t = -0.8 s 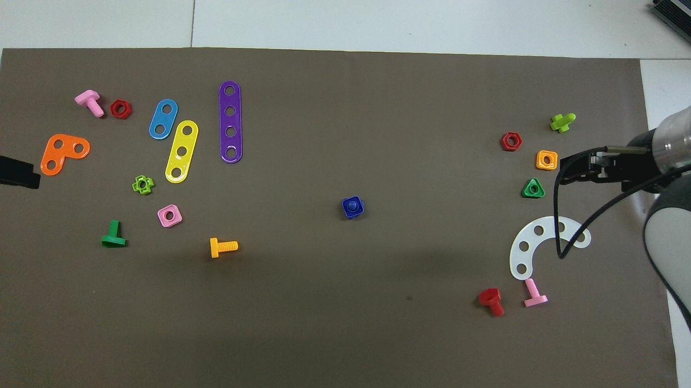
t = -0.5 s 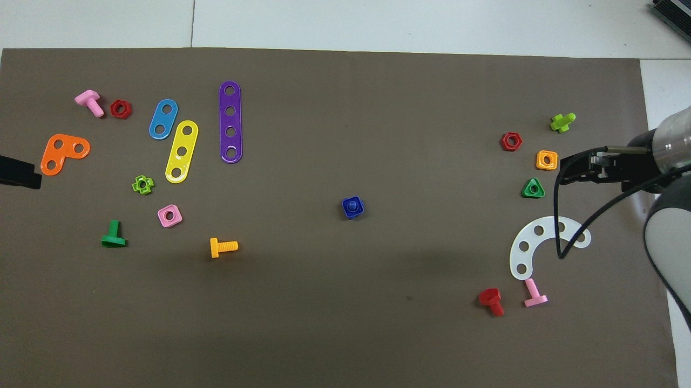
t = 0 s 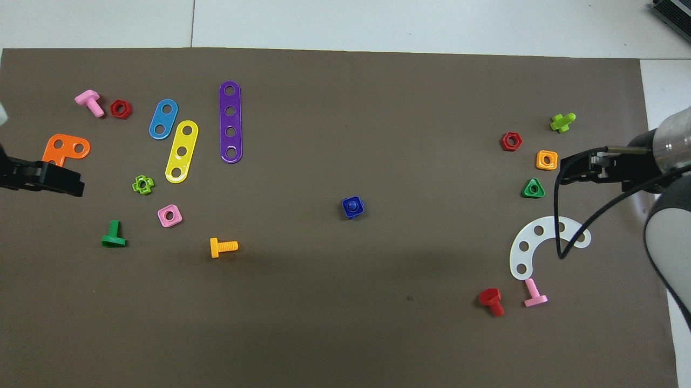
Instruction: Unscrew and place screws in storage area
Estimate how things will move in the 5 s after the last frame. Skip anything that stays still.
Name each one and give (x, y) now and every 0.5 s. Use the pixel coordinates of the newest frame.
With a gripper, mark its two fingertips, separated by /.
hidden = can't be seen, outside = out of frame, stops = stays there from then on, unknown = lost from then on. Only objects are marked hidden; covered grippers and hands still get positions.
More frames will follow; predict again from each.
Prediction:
blue square nut: (353, 207) (353, 207) (353, 207) (353, 207) hidden hidden hidden hidden hidden hidden (232, 176)
robot's left gripper: (116, 193)/(58, 184) (253, 177)/(203, 181) (342, 170)/(302, 184) (366, 182)/(334, 199) (366, 195)/(337, 210) (366, 202)/(341, 214) (362, 204)/(345, 212) (362, 197)/(345, 205) (339, 177)/(321, 186) (257, 157)/(236, 161) (224, 181)/(205, 182)
robot's right gripper: (623, 184)/(565, 178) (623, 184)/(565, 178) (623, 184)/(565, 178) (623, 185)/(565, 178) (623, 185)/(565, 178) (623, 185)/(565, 178) (623, 185)/(565, 178) (623, 185)/(565, 178) (610, 177)/(554, 172) (510, 170)/(461, 167) (402, 178)/(364, 176)

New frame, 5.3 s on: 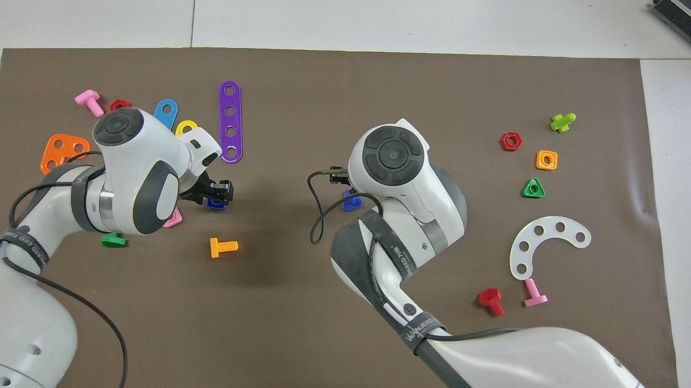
blue triangular-head screw: (351, 203) hidden hidden hidden hidden hidden (485, 188) stops
robot's left gripper: (225, 198)/(201, 198) (198, 190)/(159, 192) (121, 194)/(77, 197) (68, 199)/(12, 200) (48, 191)/outside (57, 202)/outside (56, 204)/outside (60, 202)/outside (64, 202)/(3, 201) (64, 194)/(3, 193) (64, 192)/(3, 191)
robot's right gripper: (382, 182)/(346, 181) (367, 197)/(338, 198) (363, 199)/(343, 199) (360, 196)/(353, 196) (430, 191)/(422, 189) (488, 186)/(481, 185) (497, 186)/(483, 184) (531, 171)/(489, 163) (588, 162)/(536, 152) (628, 170)/(567, 164) (629, 170)/(568, 166)

